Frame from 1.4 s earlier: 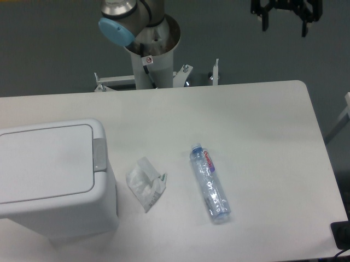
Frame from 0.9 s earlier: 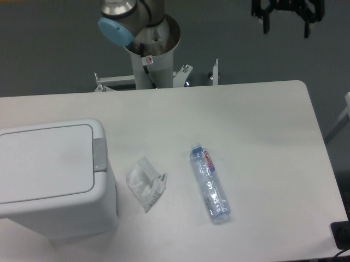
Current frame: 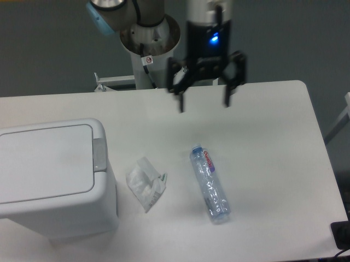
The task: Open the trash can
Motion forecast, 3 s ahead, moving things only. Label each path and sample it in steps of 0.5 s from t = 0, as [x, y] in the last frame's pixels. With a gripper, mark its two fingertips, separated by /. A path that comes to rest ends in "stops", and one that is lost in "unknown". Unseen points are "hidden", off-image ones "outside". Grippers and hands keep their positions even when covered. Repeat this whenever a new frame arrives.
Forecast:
white trash can lid: [45, 163] [45, 163] [45, 163] [45, 163] [45, 163] [3, 148] [2, 164]
gripper: [222, 104]/[180, 110] [158, 138]/[117, 138] [148, 153]/[107, 152] [143, 154]/[103, 153] [143, 155]/[104, 155] [143, 156]/[103, 156] [173, 145]/[128, 143]

